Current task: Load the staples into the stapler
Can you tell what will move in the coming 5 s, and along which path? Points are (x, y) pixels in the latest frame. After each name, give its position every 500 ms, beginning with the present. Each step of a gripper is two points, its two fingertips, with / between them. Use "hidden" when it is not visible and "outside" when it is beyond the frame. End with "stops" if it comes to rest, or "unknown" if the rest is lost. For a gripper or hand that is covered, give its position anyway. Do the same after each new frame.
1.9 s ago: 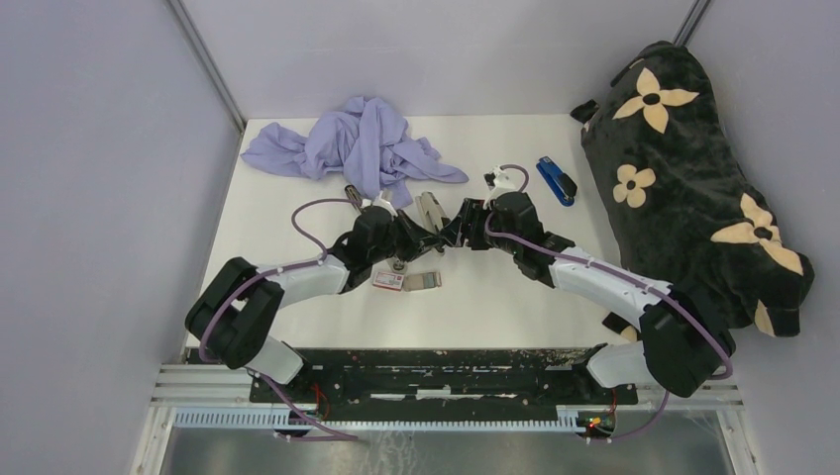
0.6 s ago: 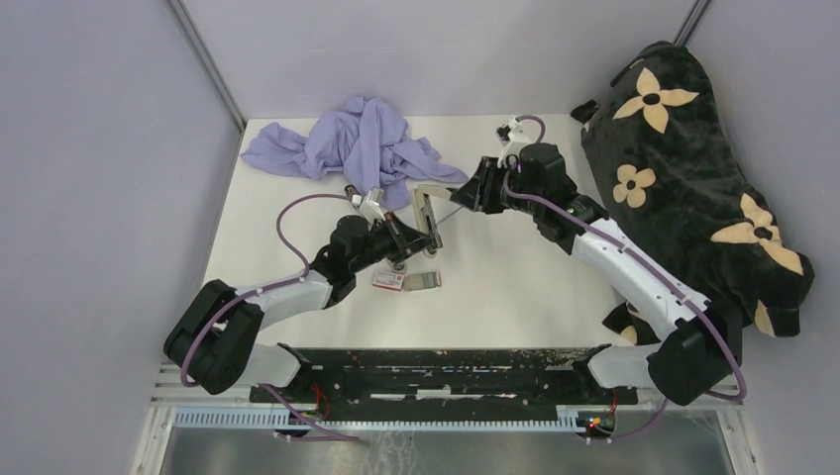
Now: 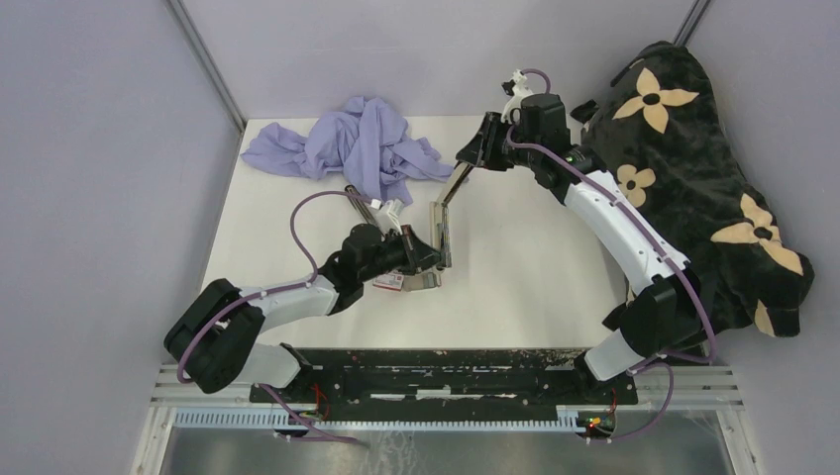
beige stapler: (445, 220) (461, 227) (466, 227) (451, 222) (441, 213) (441, 214) (440, 214) (444, 215) (454, 213) (455, 220) (457, 222)
robot's left gripper: (446, 256)/(446, 256) (459, 270)/(459, 270) (467, 274)/(468, 274) (458, 263)/(458, 263) (453, 253)/(453, 253) (453, 253)/(454, 253) (453, 254)/(453, 254) (448, 254)/(455, 250) (405, 251)/(418, 241) (375, 248)/(394, 236) (371, 253)/(391, 241)
robot's right gripper: (461, 153)/(470, 154) (458, 159)/(466, 161) (449, 158)/(472, 161) (456, 170)/(484, 172) (442, 205)/(467, 205) (434, 218)/(452, 217) (440, 215)/(446, 215) (446, 215)/(451, 214) (455, 212)/(460, 211) (455, 222)/(460, 221) (447, 220)/(470, 213)

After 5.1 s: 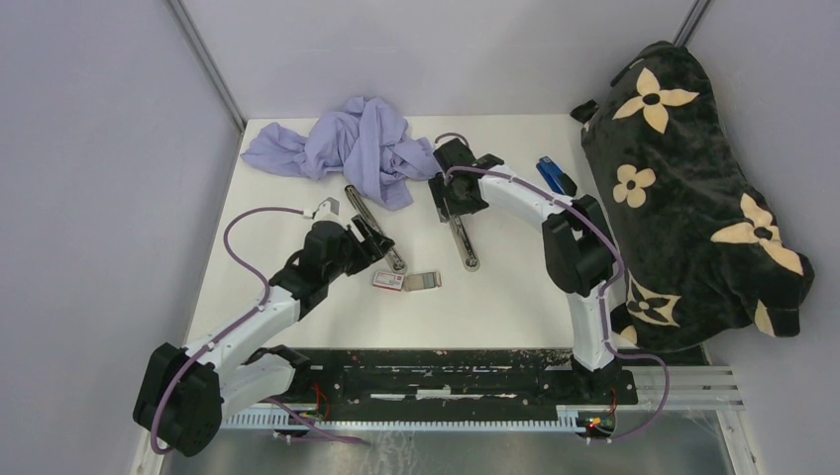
blue stapler: (556, 181) (556, 181) (556, 181) (553, 185) (526, 192) (494, 199) (454, 206) (434, 218) (431, 220) (422, 226) (415, 225)
robot's left gripper: (370, 253)/(391, 241) (366, 251)/(389, 240) (365, 252)/(388, 241) (366, 252)/(389, 242) (378, 252)/(400, 243) (397, 251)/(417, 242) (413, 243)/(432, 234) (422, 234)/(431, 230) (429, 235)/(432, 233) (426, 237)/(426, 237) (420, 237)/(420, 237)
robot's right gripper: (448, 218)/(472, 210) (515, 181)/(548, 174) (545, 178)/(577, 175) (548, 181)/(562, 179) (539, 200)/(548, 201) (492, 195)/(501, 196) (453, 204)/(461, 204) (433, 218)/(441, 218) (429, 220)/(437, 219) (425, 216)/(446, 214) (425, 232)/(449, 228)

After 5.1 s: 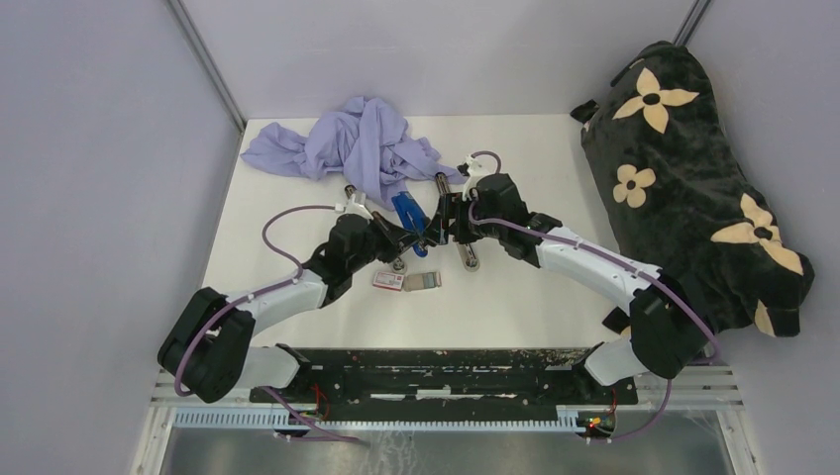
blue stapler: (413, 224) (415, 220) (416, 224) (430, 222) (449, 223) (461, 230) (460, 228) (443, 217) (438, 213) stops
robot's left gripper: (420, 235)/(420, 235) (422, 231)/(422, 231) (416, 240)/(416, 240) (427, 241)/(427, 241) (445, 258)/(445, 258) (453, 270)/(453, 270) (455, 271)/(455, 271) (446, 254)/(446, 254) stops
robot's right gripper: (423, 234)/(445, 230) (424, 232)/(431, 230) (435, 219)/(442, 218) (460, 172)/(467, 173) (472, 158)/(479, 160) (467, 163)/(480, 168) (476, 150)/(502, 157) (461, 180)/(487, 185) (437, 203)/(458, 205) (438, 210)/(448, 211) (438, 214)/(442, 214)

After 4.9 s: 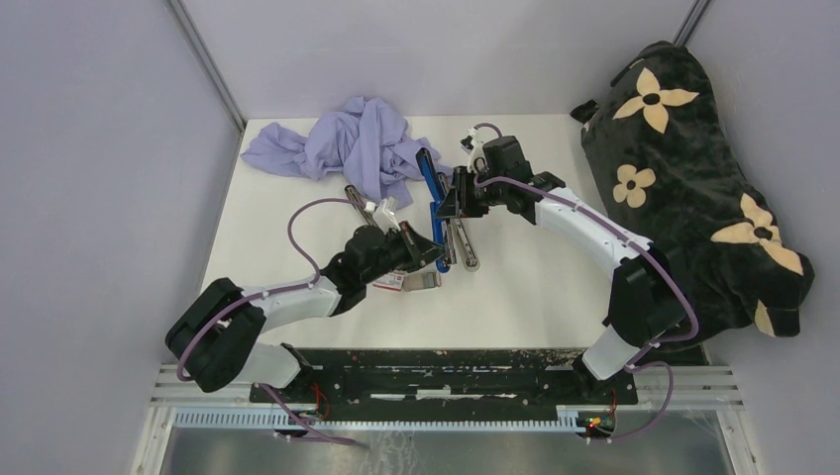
blue stapler: (437, 213) (456, 210) (478, 206) (495, 204) stops
robot's left gripper: (447, 248)/(447, 248) (439, 244)/(446, 242) (390, 239)/(408, 231) (361, 249)/(388, 238) (366, 256)/(393, 246) (372, 261)/(399, 252) (362, 264)/(388, 251) (361, 276)/(387, 264) (365, 276)/(389, 264) stops
robot's right gripper: (437, 214)/(443, 215) (448, 213)/(454, 213) (481, 200)/(487, 198) (494, 205)/(499, 203) (490, 210)/(502, 206) (473, 220)/(493, 215) (428, 258)/(446, 251) (415, 274)/(429, 268) (417, 278)/(427, 274) (418, 281)/(425, 279) (411, 284)/(417, 282)

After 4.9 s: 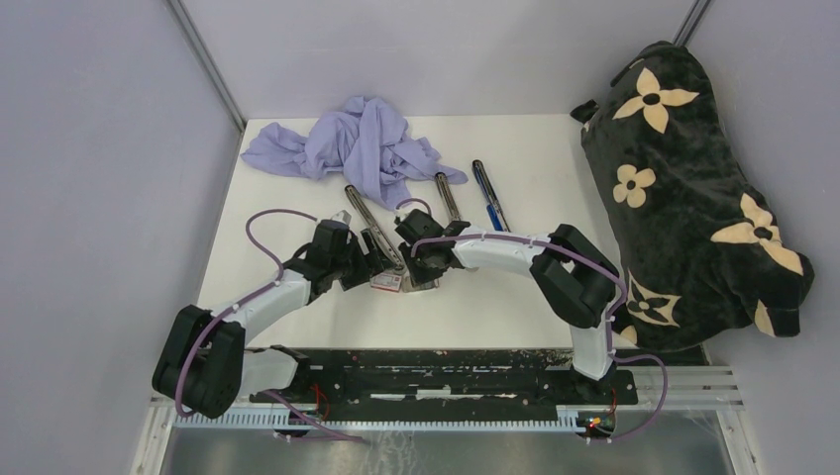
robot's left gripper: (369, 277)/(393, 265) (370, 278)/(394, 266) (369, 277)/(392, 265) (362, 274)/(386, 262) (362, 276)/(386, 263) (362, 276)/(386, 264) (362, 276)/(386, 264) (362, 275)/(386, 263) (358, 276)/(382, 262) (349, 276)/(371, 260) (350, 280)/(371, 264)
robot's right gripper: (414, 283)/(420, 281) (409, 286)/(416, 282) (418, 278)/(426, 275) (416, 278)/(423, 276) (417, 279)/(423, 277) (420, 280)/(426, 278) (421, 281)/(426, 279) (426, 277)/(429, 276) (422, 271)/(424, 270) (392, 249)/(395, 248) (386, 245)/(388, 243)

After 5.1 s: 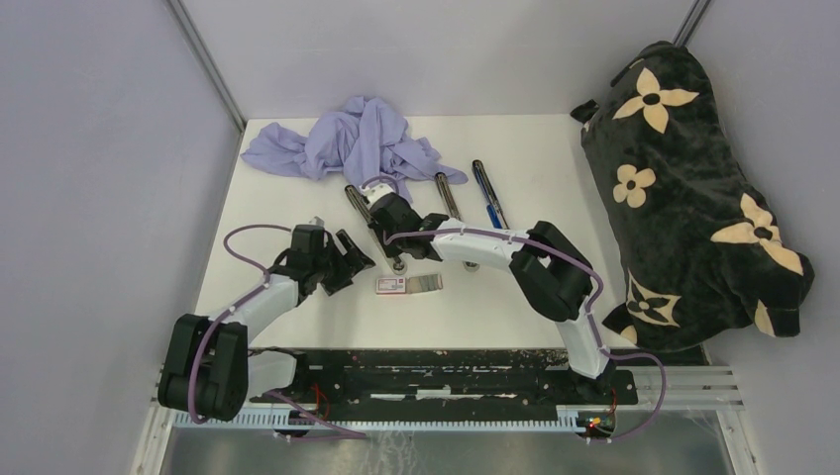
robot's left gripper: (351, 280)/(372, 263) (353, 278)/(374, 262) (353, 278)/(374, 262) (353, 278)/(374, 262) (354, 278)/(374, 262) (354, 278)/(374, 262) (354, 279)/(374, 262) (353, 278)/(374, 262) (355, 276)/(375, 260) (363, 280)/(384, 266) (369, 283)/(391, 270)
robot's right gripper: (387, 243)/(389, 241) (387, 239)/(389, 238) (387, 242)/(389, 240) (385, 239)/(387, 237) (384, 239)/(387, 237) (385, 240)/(387, 238) (387, 243)/(389, 241) (389, 249)/(397, 244) (404, 250)/(415, 244) (427, 271)/(436, 267) (432, 277)/(437, 275)

